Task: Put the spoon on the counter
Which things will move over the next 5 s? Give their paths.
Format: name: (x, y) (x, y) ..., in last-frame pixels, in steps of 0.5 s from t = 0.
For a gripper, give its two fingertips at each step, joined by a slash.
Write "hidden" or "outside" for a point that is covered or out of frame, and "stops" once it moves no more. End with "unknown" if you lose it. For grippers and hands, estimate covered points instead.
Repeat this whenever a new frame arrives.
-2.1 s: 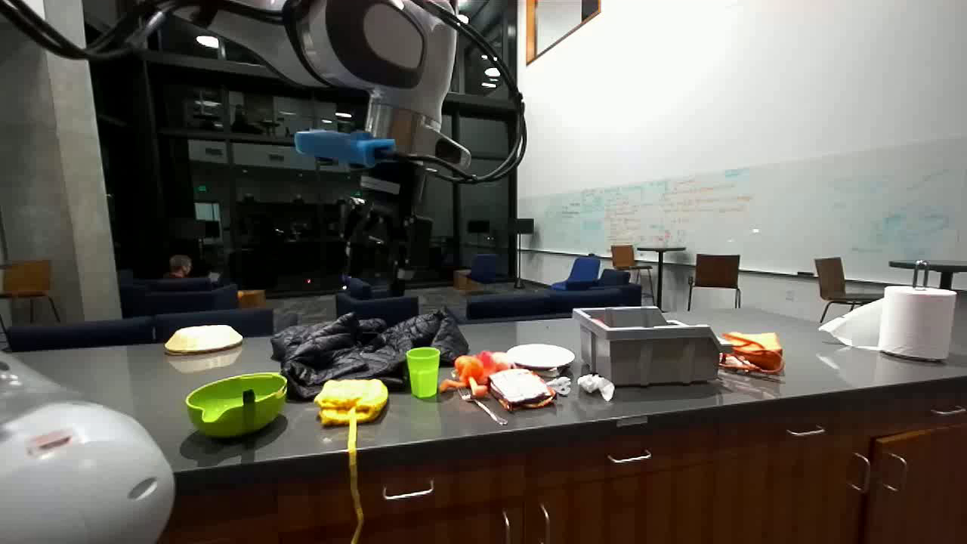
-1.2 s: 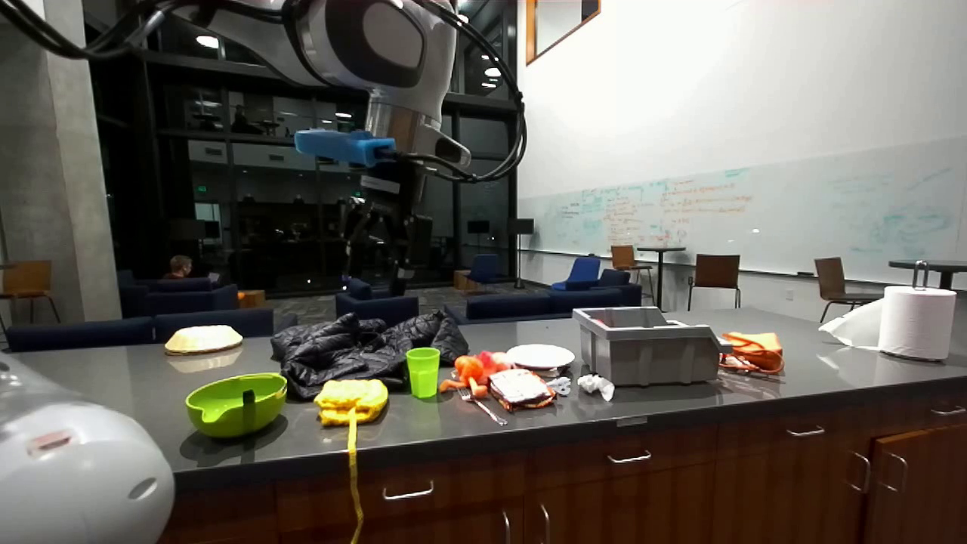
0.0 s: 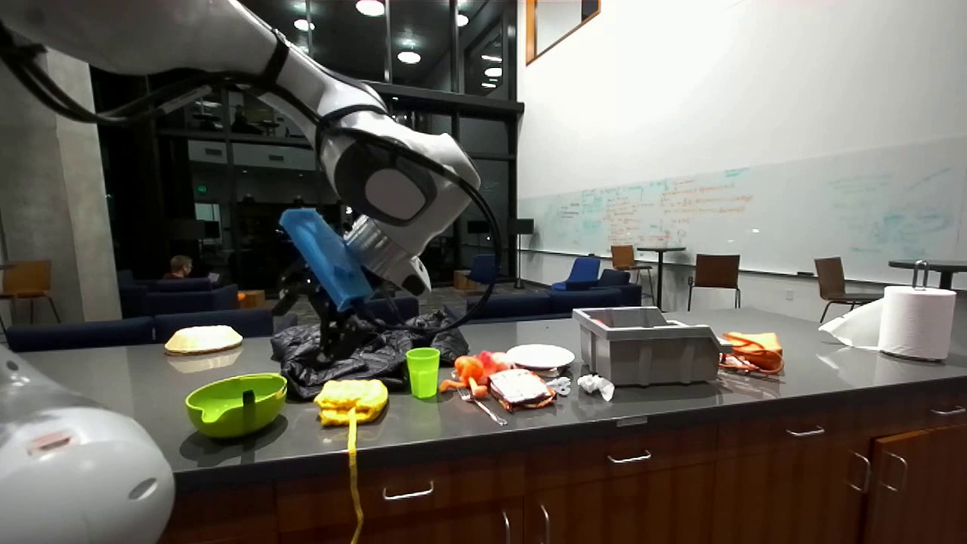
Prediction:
gripper: (308, 367)/(278, 319) (296, 379)/(269, 335) (288, 375)/(263, 338) (290, 379)/(266, 342) (301, 385)/(276, 347) (320, 399)/(295, 360) (312, 405)/(289, 367) (292, 412)/(269, 374) (275, 416)/(252, 378) (262, 412)/(239, 374) (234, 410)/(215, 368)

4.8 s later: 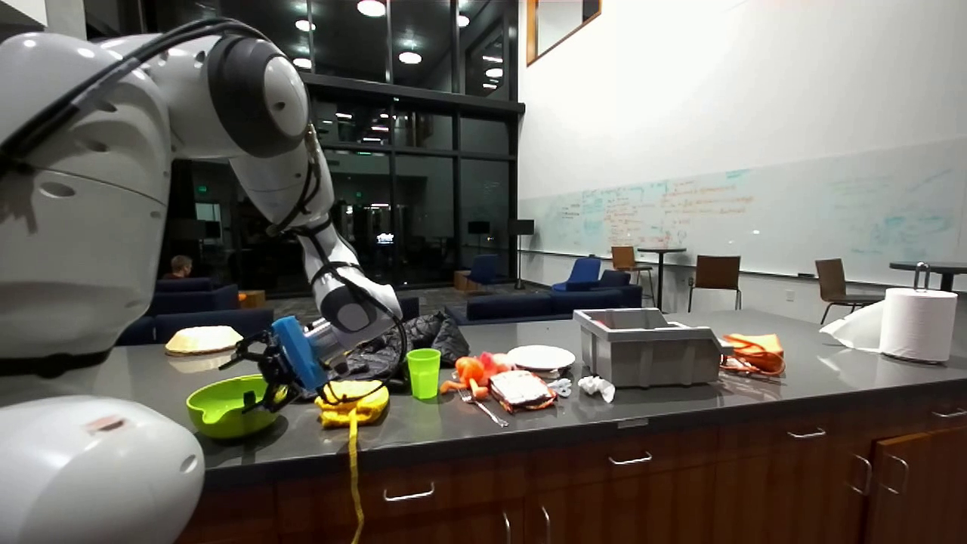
black spoon: (249, 405) (249, 405) (249, 405) (249, 405) (249, 405) (246, 393) (248, 392) (255, 383) (293, 354) (335, 341) (365, 348)
gripper: (243, 410)/(222, 371) (225, 410)/(208, 367) (226, 413)/(209, 370) (235, 416)/(216, 374) (232, 407)/(219, 381) (230, 391)/(228, 388) (231, 388)/(230, 387) (240, 383)/(239, 382) (283, 357)/(282, 355) (331, 345)/(330, 344) (356, 356)/(356, 355)

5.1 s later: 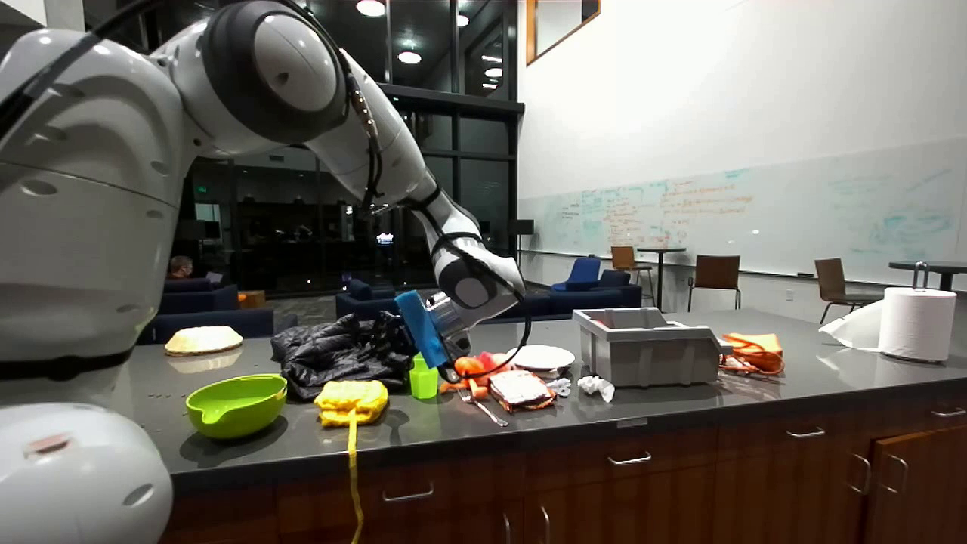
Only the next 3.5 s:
black spoon: (372, 351) (378, 370) (385, 389) (390, 403) (394, 410) (396, 419) stops
gripper: (360, 361)/(359, 359) (371, 374)/(371, 373) (376, 392)/(375, 391) (379, 404)/(378, 400) (385, 413)/(377, 387) (393, 418)/(380, 379) (397, 418)/(378, 383) (391, 403)/(368, 372)

